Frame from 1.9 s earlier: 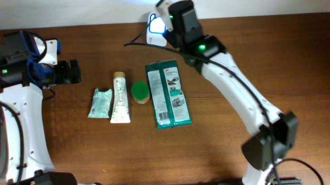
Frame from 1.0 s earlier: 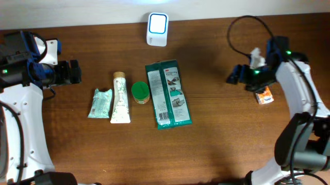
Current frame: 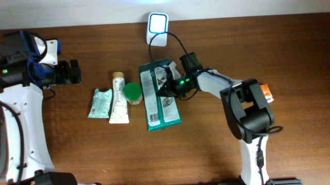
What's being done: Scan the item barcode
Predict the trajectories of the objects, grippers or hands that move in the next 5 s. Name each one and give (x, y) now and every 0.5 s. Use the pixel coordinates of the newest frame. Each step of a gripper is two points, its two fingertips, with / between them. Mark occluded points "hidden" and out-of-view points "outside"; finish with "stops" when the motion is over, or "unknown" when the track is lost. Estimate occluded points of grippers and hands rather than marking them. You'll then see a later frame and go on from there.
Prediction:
green and white 3M package: (160, 95) (192, 41) (174, 44) (150, 25) (162, 31) (197, 56) (233, 80) (246, 97) stops
jar with green lid: (133, 94) (133, 94) (133, 94) (133, 94) (133, 94) (133, 94) (133, 94) (133, 94) (133, 94) (133, 94) (155, 91)
right gripper: (157, 94)/(161, 87) (189, 39)/(192, 36) (170, 50)/(172, 45) (152, 25)/(155, 24) (166, 28)/(170, 28) (201, 50)/(205, 49) (236, 72)/(240, 70) (241, 86)/(262, 93) (169, 94)/(187, 90) (126, 99)/(142, 90) (148, 93)/(163, 87)

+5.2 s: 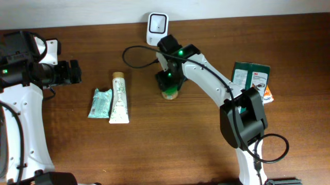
jar with green lid: (170, 89) (170, 90) (170, 91) (171, 92) (159, 81) (143, 67) (148, 71) hidden hidden (185, 71) (227, 78)
right gripper: (161, 89)/(177, 84) (160, 85)/(185, 80) (157, 87)/(186, 83) (160, 90)/(183, 86) (155, 80)/(165, 75) (143, 66)/(146, 60) (151, 45)/(161, 43) (158, 17)/(171, 15) (154, 45)/(166, 41) (177, 72)/(193, 72) (220, 74)/(240, 74)

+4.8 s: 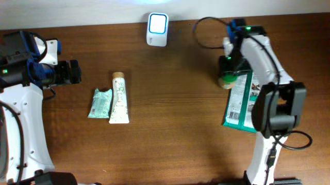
white tube with gold cap: (119, 98) (119, 98) (119, 98) (122, 98) (130, 96) (143, 94) (156, 91) (159, 83) (163, 75) (166, 66) (162, 32)
right gripper: (220, 76)/(237, 75) (219, 71)/(243, 73) (158, 81)/(167, 72) (121, 92)/(126, 81) (127, 100)/(138, 95) (140, 99)/(151, 95) (153, 99)/(163, 95) (156, 93)/(164, 89) (160, 87)/(164, 83) (163, 80)/(165, 77) (161, 38)/(168, 37)

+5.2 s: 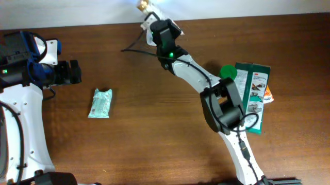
small orange box: (263, 95) (267, 97) (270, 100) (273, 102) (275, 103) (275, 103) (275, 103) (275, 103) (275, 103) (275, 103) hidden
green and white 3M package: (246, 97) (249, 98) (252, 99) (256, 101) stops
jar with green lid: (227, 76) hidden hidden hidden (242, 77) stops
white tube with gold cap: (161, 18) (182, 45) (204, 71) (223, 93) (228, 94) stops
small mint-green packet: (101, 103) (101, 103) (101, 103) (101, 103) (101, 103) (100, 103) (113, 105) (136, 108) (155, 110) (155, 109) (161, 90)
right gripper: (161, 22)/(169, 21) (180, 48)/(189, 46) (199, 74)/(209, 72) (213, 90)/(228, 89) (152, 82)/(162, 73) (108, 93)/(110, 82) (116, 100)/(119, 92) (135, 99)/(140, 94) (154, 94)/(160, 92) (158, 97)/(162, 94) (163, 87)/(166, 83)

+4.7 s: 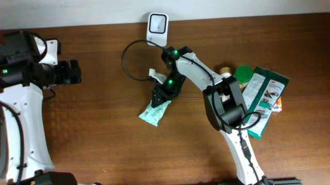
small mint-green packet: (155, 109) (165, 77) (159, 53) (153, 29) (154, 13) (179, 26) (226, 68) (255, 101) stops
right gripper: (153, 106)/(157, 103) (169, 73)/(172, 70) (161, 50)/(164, 48) (152, 27)/(157, 26) (153, 11)/(157, 10) (179, 27)/(183, 24) (225, 69)/(230, 67) (258, 108)/(264, 94) (254, 112)/(287, 105) (234, 109)/(266, 106) (227, 109)/(258, 107)

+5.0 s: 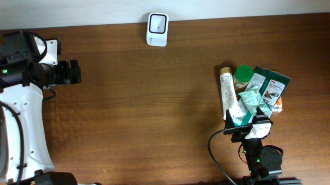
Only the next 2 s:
left gripper: (76, 81)/(75, 62) (98, 104)/(55, 106) (106, 118)/(73, 119) stops

